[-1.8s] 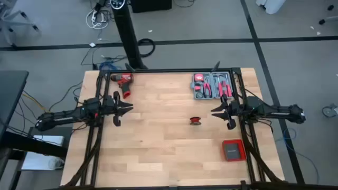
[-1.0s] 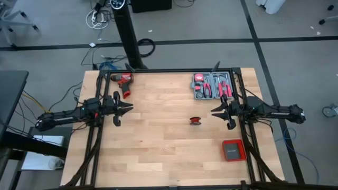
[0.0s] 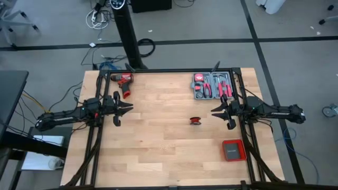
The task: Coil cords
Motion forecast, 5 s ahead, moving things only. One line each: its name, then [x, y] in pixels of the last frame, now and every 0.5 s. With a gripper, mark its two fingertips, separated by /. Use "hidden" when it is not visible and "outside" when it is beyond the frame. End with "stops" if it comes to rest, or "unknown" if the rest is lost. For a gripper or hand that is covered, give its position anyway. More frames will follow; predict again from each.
robot's left gripper: [133, 106]/[133, 108] [133, 106]/[133, 108] [133, 106]/[133, 108] [133, 105]/[133, 108] [133, 105]/[133, 108] [132, 101]/[132, 103] [133, 97]/[134, 100] [140, 95]/[141, 97] [156, 101]/[156, 104] [170, 107]/[170, 110] [174, 114]/[174, 117]
robot's right gripper: [212, 114]/[211, 111] [212, 114]/[211, 111] [212, 114]/[211, 111] [212, 114]/[211, 111] [212, 114]/[211, 111] [211, 109]/[211, 106] [206, 110]/[206, 108] [201, 114]/[201, 112] [202, 118]/[201, 115] [200, 120]/[200, 117] [196, 121]/[196, 118]

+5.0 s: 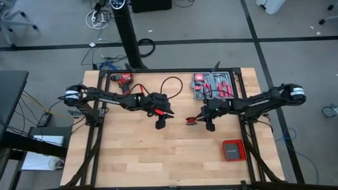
red wire spool: [191, 121] [183, 121] [180, 122] [179, 122] [179, 122] [180, 121] [181, 115] [184, 107] [185, 102] [185, 99] [184, 96]
robot's left gripper: [174, 114]/[174, 117] [174, 115]/[174, 118] [169, 117]/[169, 120] [168, 118]/[168, 121] [168, 118]/[168, 121] [168, 118]/[168, 121] [169, 115]/[169, 119] [173, 104]/[173, 107] [172, 100]/[172, 104] [173, 97]/[173, 101] [174, 92]/[174, 97]
robot's right gripper: [196, 121]/[196, 118] [192, 121]/[192, 118] [184, 120]/[184, 118] [183, 121]/[183, 118] [183, 121]/[183, 118] [183, 120]/[183, 118] [183, 118]/[183, 118] [186, 105]/[186, 105] [192, 97]/[192, 97] [191, 97]/[191, 97] [192, 92]/[192, 92]

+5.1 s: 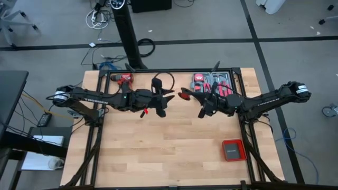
red wire spool: [184, 96] [183, 96] [182, 96] [182, 97] [181, 97] [181, 97] [181, 97] [179, 93] [177, 90] [176, 88] [178, 86]
robot's left gripper: [174, 90]/[174, 95] [176, 89]/[176, 93] [176, 89]/[177, 93] [176, 90]/[177, 94] [176, 91]/[176, 94] [176, 93]/[176, 94] [176, 94]/[176, 94] [178, 96]/[178, 96] [184, 98]/[184, 98] [182, 101]/[182, 101] [171, 93]/[171, 93]
robot's right gripper: [191, 93]/[191, 93] [192, 92]/[192, 92] [189, 94]/[189, 94] [188, 94]/[188, 94] [188, 94]/[188, 94] [188, 94]/[188, 94] [188, 94]/[188, 94] [188, 89]/[188, 89] [182, 88]/[182, 88] [182, 85]/[182, 85] [183, 89]/[183, 89]

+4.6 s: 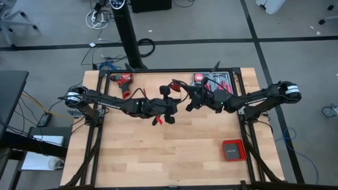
red wire spool: [175, 87] [178, 86] [181, 85] [180, 82] [180, 80] [184, 87] [190, 87] [192, 75] [192, 61] [190, 63] [186, 83]
robot's left gripper: [180, 99]/[180, 99] [169, 92]/[169, 92] [173, 99]/[173, 99] [178, 108]/[178, 108] [169, 99]/[169, 99] [164, 92]/[164, 92] [169, 94]/[169, 94] [175, 104]/[175, 104] [176, 114]/[176, 114] [172, 117]/[172, 117] [170, 111]/[170, 111]
robot's right gripper: [182, 86]/[182, 86] [184, 91]/[184, 91] [188, 83]/[188, 83] [188, 75]/[188, 75] [187, 79]/[187, 79] [191, 88]/[191, 88] [196, 87]/[196, 87] [198, 75]/[198, 75] [198, 63]/[198, 63] [196, 65]/[196, 65] [193, 84]/[193, 84]

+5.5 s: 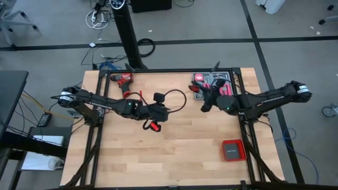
red wire spool: [194, 88] [196, 98] [184, 101] [181, 101] [180, 102] [179, 102] [177, 101] [176, 101] [178, 101] [179, 102] [180, 98]
robot's left gripper: [170, 109]/[169, 112] [173, 103]/[173, 107] [177, 101]/[177, 105] [175, 99]/[174, 103] [175, 100]/[175, 102] [176, 102]/[176, 102] [174, 102]/[174, 102] [172, 103]/[172, 103] [174, 103]/[174, 103] [176, 103]/[176, 103] [175, 97]/[175, 98]
robot's right gripper: [201, 87]/[201, 87] [202, 95]/[202, 95] [189, 98]/[189, 98] [186, 98]/[186, 98] [185, 99]/[185, 99] [185, 101]/[185, 99] [186, 102]/[187, 99] [186, 100]/[187, 97] [185, 101]/[185, 98] [184, 100]/[184, 99] [185, 97]/[185, 97]

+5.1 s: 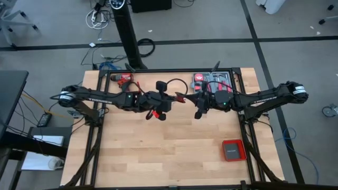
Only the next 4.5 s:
red wire spool: [180, 98] [185, 95] [184, 96] [184, 96] [184, 96] [184, 97] [185, 93] [182, 88] [180, 85] [184, 92]
robot's left gripper: [174, 96]/[174, 97] [173, 97]/[173, 101] [176, 93]/[177, 97] [177, 95]/[178, 99] [178, 94]/[179, 98] [177, 95]/[177, 95] [177, 92]/[177, 92] [182, 97]/[182, 97] [182, 104]/[182, 104] [165, 88]/[165, 88]
robot's right gripper: [185, 96]/[185, 96] [190, 92]/[190, 92] [190, 93]/[190, 93] [190, 93]/[190, 93] [189, 95]/[189, 95] [189, 94]/[189, 94] [190, 93]/[190, 93] [188, 86]/[188, 86] [185, 84]/[185, 84] [189, 91]/[189, 91]

